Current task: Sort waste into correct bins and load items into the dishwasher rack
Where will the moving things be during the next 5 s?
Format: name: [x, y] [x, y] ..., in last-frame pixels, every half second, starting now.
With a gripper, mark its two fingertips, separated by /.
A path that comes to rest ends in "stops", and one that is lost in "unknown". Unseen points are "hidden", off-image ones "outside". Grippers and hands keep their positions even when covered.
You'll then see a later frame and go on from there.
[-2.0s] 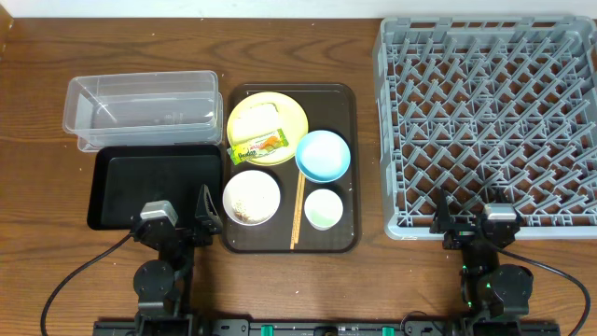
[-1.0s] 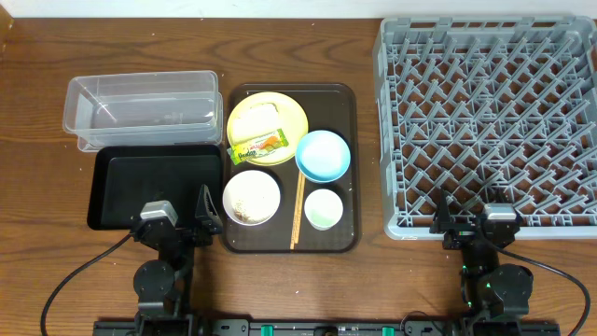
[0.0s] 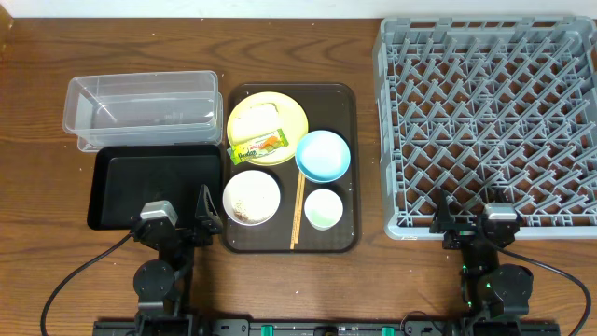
white paper napkin: [256, 121] [256, 121] [256, 121] [256, 121] [256, 121] [256, 121] hidden hidden hidden [181, 112] [177, 105]
robot's left gripper: [160, 195]/[203, 187] [162, 200]/[205, 190] [161, 207]/[206, 195] [175, 185]/[219, 174] [206, 96]/[251, 102] [243, 93]/[280, 108] [253, 110]/[280, 123] [264, 109]/[266, 111] [184, 77]/[190, 76] [187, 92]/[212, 89] [240, 130]/[268, 138]
robot's right gripper: [442, 190]/[495, 190] [445, 186]/[498, 188] [444, 181]/[496, 186] [429, 184]/[479, 187] stops

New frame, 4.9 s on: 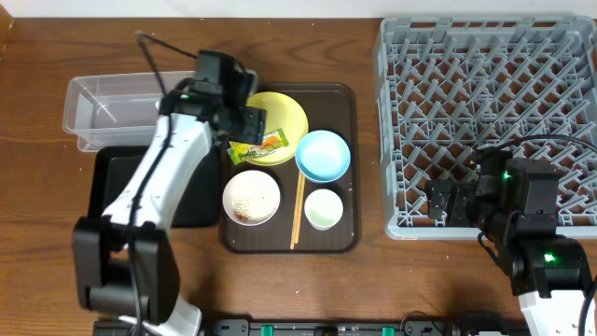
green snack wrapper: [258, 147] [260, 148] [227, 136] [174, 116] [163, 110] [173, 115] [180, 119] stops
white bowl: [251, 198] [251, 198] [251, 198] [251, 198] [251, 198] [251, 198] [251, 198] [251, 198] [248, 199] [235, 187] [204, 166]
rice grains: [251, 204] [251, 204] [251, 204] [251, 204] [251, 204] [251, 204] [251, 204] [251, 204] [249, 206] [235, 194] [200, 174]
robot's left gripper: [236, 125]/[265, 131] [244, 145]/[268, 154] [253, 145]/[256, 146] [171, 84]/[174, 83] [152, 103]/[164, 81] [180, 122]/[205, 104] [247, 178]/[275, 174] [271, 196]/[289, 196] [277, 200]/[278, 200] [264, 183]/[265, 183] [220, 157]/[221, 156]

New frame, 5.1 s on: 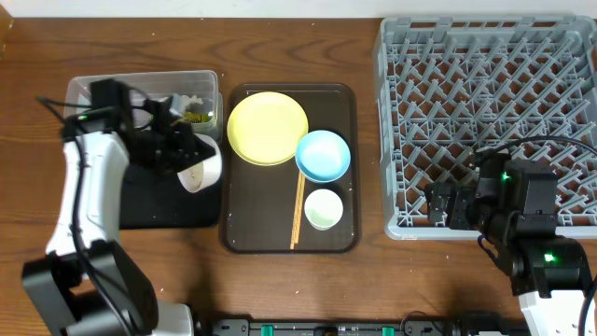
white bowl: [198, 162] [188, 161] [184, 153] [182, 150] [180, 152] [178, 155] [175, 156] [173, 152] [173, 149] [173, 149] [189, 156]
rice grains: [193, 171] [180, 180] [175, 189] [173, 194] stops
robot's left gripper: [213, 153]/[214, 152] [189, 147]/[190, 147] [180, 142]/[180, 142] [181, 141]/[181, 141] [182, 145]/[182, 145] [174, 144]/[174, 143] [174, 146]/[174, 146] [168, 139]/[168, 139] [168, 138]/[168, 137] [168, 138]/[168, 137] [179, 144]/[179, 144]

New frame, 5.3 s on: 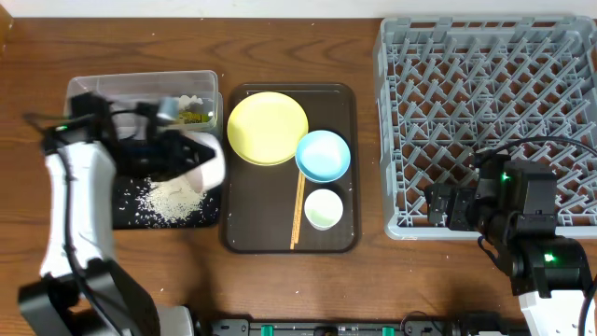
white bowl: [201, 161] [231, 179] [250, 193] [253, 197] stops
pale green cup: [323, 209] [323, 209] [323, 209] [323, 209] [323, 209] [315, 188] [308, 158] [325, 151] [334, 150] [339, 153] [340, 156]
robot's left gripper: [217, 157]/[218, 157] [264, 189]/[265, 189] [266, 201]/[277, 204] [274, 179]/[300, 185] [293, 201]/[316, 208] [300, 215]/[301, 215] [276, 146]/[277, 146] [310, 149]/[310, 149] [321, 156]/[321, 155] [325, 159]/[326, 159] [327, 163]/[328, 160]
robot's right gripper: [427, 189]/[475, 192] [426, 191]/[475, 195] [426, 193]/[474, 197] [426, 194]/[474, 198] [426, 195]/[474, 199] [426, 198]/[474, 202] [422, 177]/[469, 178] [357, 194]/[374, 171] [344, 178]/[352, 140] [341, 175]/[346, 145] [342, 171]/[346, 149]

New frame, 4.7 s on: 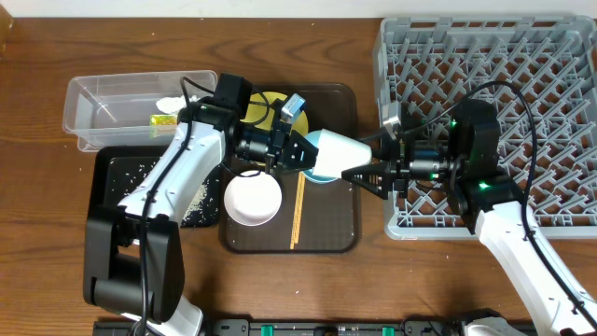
pale green cup: [341, 155] [339, 156] [356, 147] [420, 135] [501, 153] [498, 174] [497, 181] [496, 182] hidden [496, 182] [496, 182]
robot's left gripper: [328, 161]/[328, 161] [320, 166]/[325, 162] [242, 155]/[252, 150] [201, 158]/[214, 153] [200, 160]/[213, 155] [200, 160]/[213, 155] [197, 162]/[215, 154] [179, 180]/[202, 170] [171, 183]/[195, 173] [172, 187]/[196, 176] [172, 189]/[196, 178]
robot's right gripper: [342, 172]/[346, 147] [342, 168]/[347, 147] [347, 154]/[359, 140] [420, 134]/[447, 132] [506, 151]/[537, 159] [490, 168]/[519, 175] [473, 166]/[522, 180] [409, 118]/[453, 115] [331, 139]/[363, 125] [336, 149]/[350, 145] [345, 155]/[348, 155]

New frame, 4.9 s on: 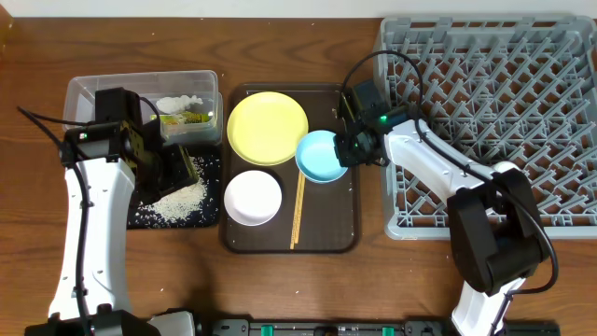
light blue bowl: [323, 156] [323, 161] [388, 63] hidden hidden [431, 37] [424, 45] [418, 55] [413, 66] [408, 76] [407, 78]
robot's left gripper: [172, 189]/[196, 178] [172, 189]/[196, 177] [172, 188]/[195, 177] [172, 187]/[195, 175] [172, 187]/[195, 175] [172, 187]/[195, 175] [172, 187]/[195, 175] [172, 187]/[196, 176] [172, 187]/[196, 176] [156, 191]/[185, 177] [148, 193]/[178, 177]
robot's right gripper: [343, 155]/[350, 154] [346, 153]/[346, 153] [426, 40]/[426, 40] [477, 13]/[477, 13] [464, 33]/[464, 33] [455, 27]/[455, 27] [452, 33]/[452, 33] [433, 64]/[433, 64] [418, 84]/[431, 80] [318, 122]/[340, 110] [270, 193]/[282, 185]

